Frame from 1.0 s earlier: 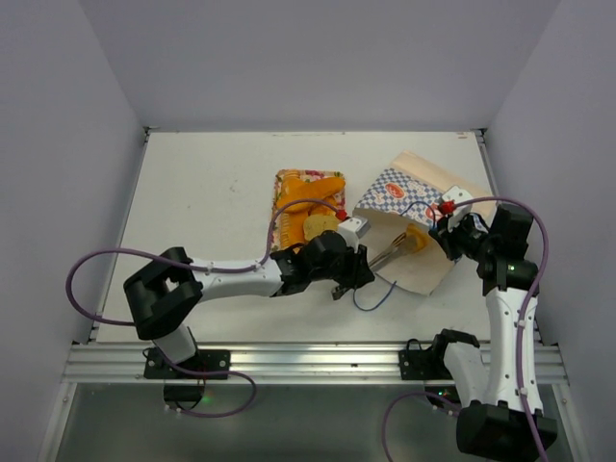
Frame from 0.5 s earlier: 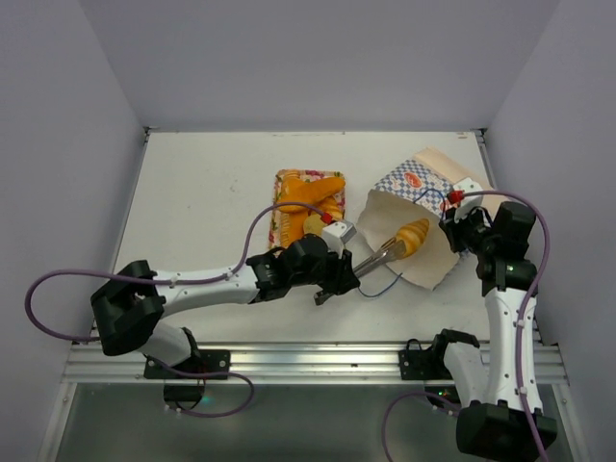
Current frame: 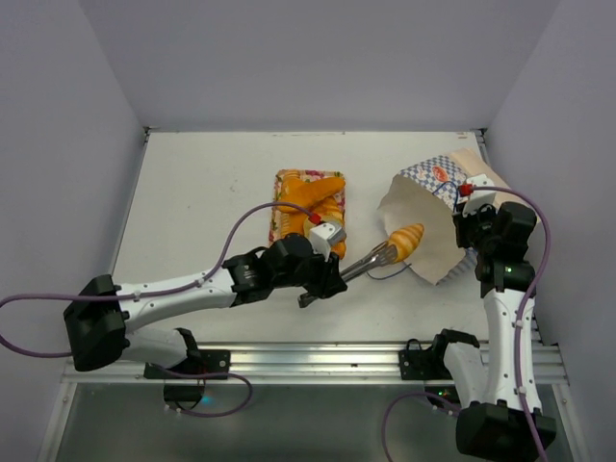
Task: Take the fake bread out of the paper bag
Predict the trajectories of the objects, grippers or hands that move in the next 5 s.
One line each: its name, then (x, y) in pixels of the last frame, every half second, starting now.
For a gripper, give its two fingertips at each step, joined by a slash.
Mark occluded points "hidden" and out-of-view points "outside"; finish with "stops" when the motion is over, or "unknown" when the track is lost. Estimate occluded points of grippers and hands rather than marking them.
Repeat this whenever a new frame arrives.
fake croissant: (403, 243) (352, 210) (323, 210) (317, 211) (316, 214) stops
metal tongs: (350, 272) (308, 250) (286, 251) (281, 253) (278, 253) (274, 255) (265, 243) (249, 227) (218, 227) (225, 238) (227, 242)
robot's left gripper: (340, 281)/(346, 286) (299, 259)/(306, 262) (278, 259)/(286, 262) (273, 261)/(282, 264) (271, 260)/(282, 264) (266, 262)/(278, 266) (263, 252)/(276, 256) (242, 233)/(255, 235) (215, 237)/(226, 236) (218, 254)/(233, 251) (212, 249)/(241, 243)

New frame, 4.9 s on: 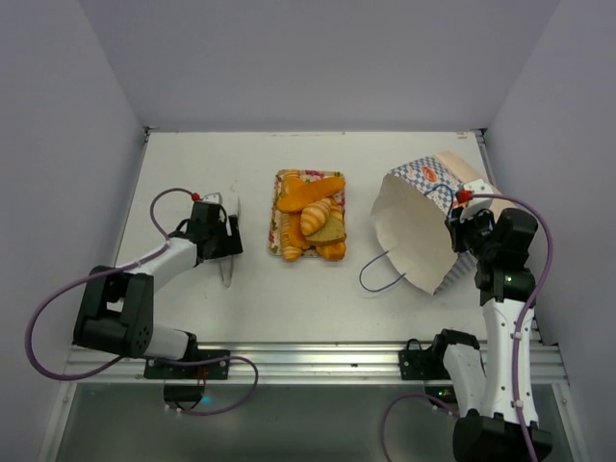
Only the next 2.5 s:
blue checkered paper bag: (435, 220) (430, 200) (425, 180) (424, 167) (422, 166) (420, 165)
robot's left gripper: (215, 253)/(240, 248) (203, 215)/(235, 211) (193, 216)/(227, 218) stops
robot's right gripper: (447, 221)/(447, 221) (451, 189)/(451, 189) (469, 147)/(469, 147) (455, 159)/(474, 167) (477, 163)/(518, 172) unknown

